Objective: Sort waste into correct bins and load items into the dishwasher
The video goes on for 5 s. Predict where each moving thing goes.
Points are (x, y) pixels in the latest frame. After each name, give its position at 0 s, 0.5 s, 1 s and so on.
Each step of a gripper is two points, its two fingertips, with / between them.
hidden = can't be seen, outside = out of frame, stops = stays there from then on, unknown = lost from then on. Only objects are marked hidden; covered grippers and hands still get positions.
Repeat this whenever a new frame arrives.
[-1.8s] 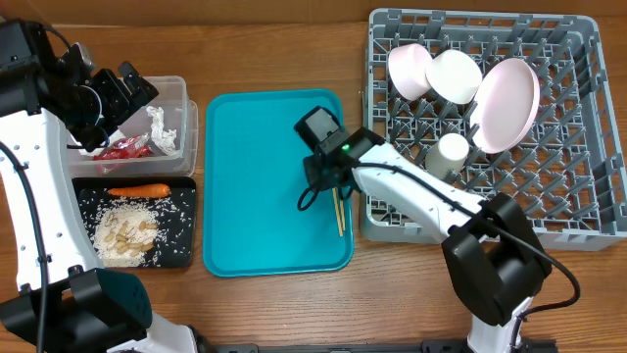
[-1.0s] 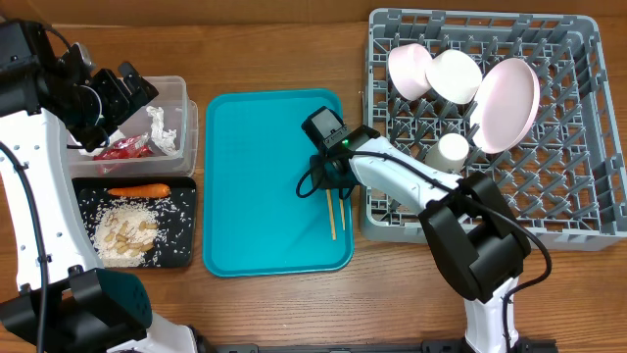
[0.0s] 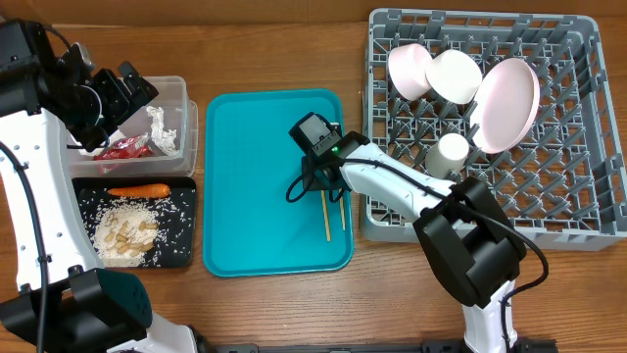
wooden chopstick: (322, 189) (322, 188) (322, 187) (321, 187) (319, 185) (309, 157) (367, 135) (408, 140) (419, 140) (419, 149) (416, 160)
robot's right gripper: (324, 176)/(324, 176) (323, 177)/(325, 176) (322, 177)/(326, 177) (323, 176)/(324, 176) (321, 173)/(321, 173) (310, 144)/(310, 144) (374, 124)/(374, 124) (410, 129)/(410, 129) (421, 128)/(421, 128) (420, 139)/(420, 139) (411, 139)/(422, 140)

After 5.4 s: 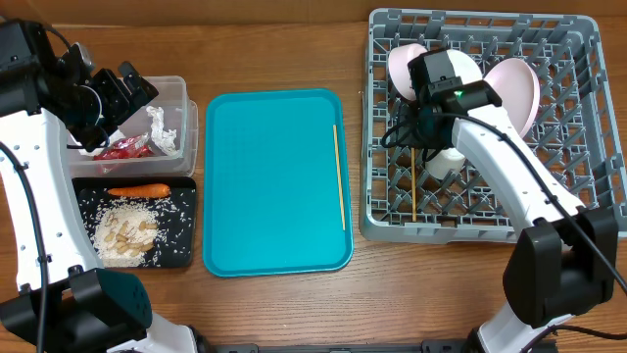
wooden chopstick: (339, 177) (339, 177) (339, 177) (339, 177) (339, 177) (336, 178) (330, 180) (327, 180) (324, 180) stops
robot's right gripper: (403, 135)/(423, 136) (336, 130)/(352, 130) (311, 140)/(332, 140) (316, 155)/(338, 155) (314, 166)/(339, 166) (315, 167)/(340, 167) (315, 170)/(332, 171) (315, 171)/(331, 171) (318, 170)/(328, 170) (320, 169)/(324, 169) (322, 169)/(322, 169)

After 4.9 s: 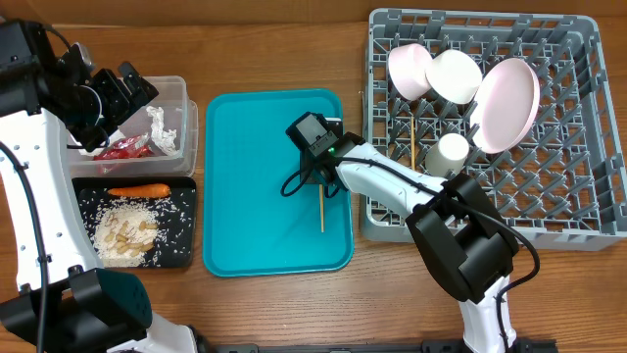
wooden chopstick: (320, 179) (319, 179) (318, 171) (343, 148) (387, 149) (408, 149) (410, 149) (413, 150) (418, 151) (414, 155) (404, 166)
robot's right gripper: (321, 169)/(323, 169) (321, 169)/(322, 169) (320, 156)/(320, 156) (355, 131)/(355, 131) (401, 133)/(401, 133) (410, 136)/(410, 136) (410, 136)/(410, 136) (411, 136)/(411, 136) (418, 138)/(418, 138) (416, 141)/(418, 141) (411, 140)/(413, 140)

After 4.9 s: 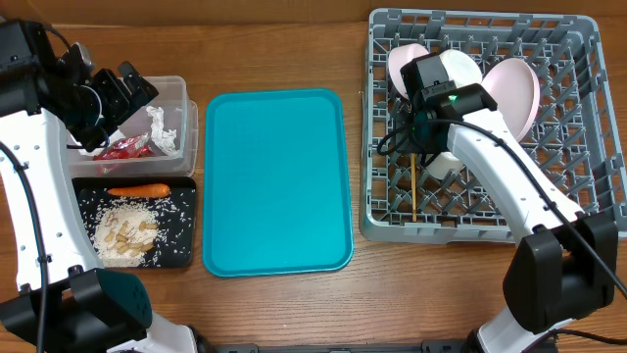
robot's right gripper: (412, 140)/(414, 140) (408, 139)/(415, 139) (397, 130)/(423, 130) (387, 119)/(435, 119) (387, 119)/(435, 119) (387, 100)/(436, 101) (440, 53)/(504, 56) (469, 145)/(527, 148) (464, 186)/(515, 181) (455, 193)/(503, 186) (444, 200)/(491, 196)

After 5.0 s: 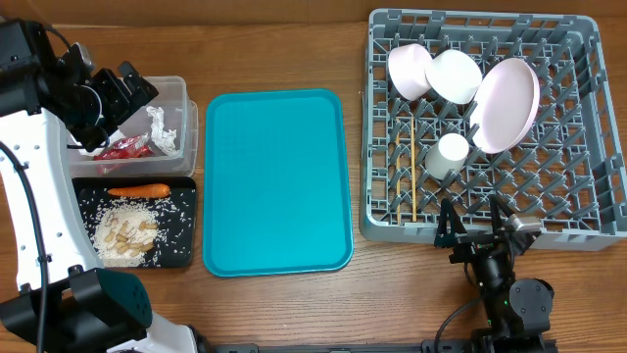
robot's left gripper: (119, 127)/(156, 92) (119, 127)/(156, 93) (119, 127)/(156, 92) (119, 127)/(156, 92) (119, 127)/(156, 92) (114, 117)/(158, 84) (121, 134)/(180, 115) (146, 208)/(201, 186) (176, 210)/(221, 194) (189, 194)/(230, 189) (191, 214)/(232, 207)

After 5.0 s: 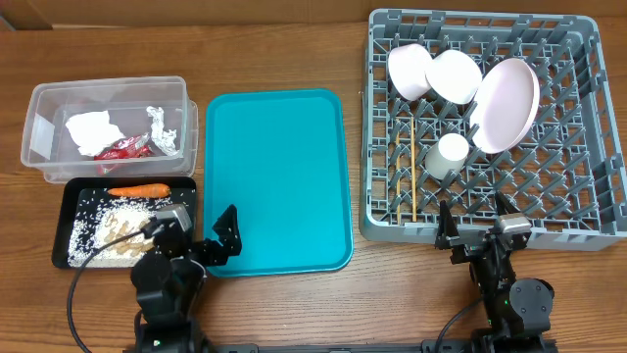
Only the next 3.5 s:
robot's left gripper: (191, 214)/(232, 207) (179, 214)/(225, 210) (182, 205)/(234, 211) (175, 206)/(228, 209) stops

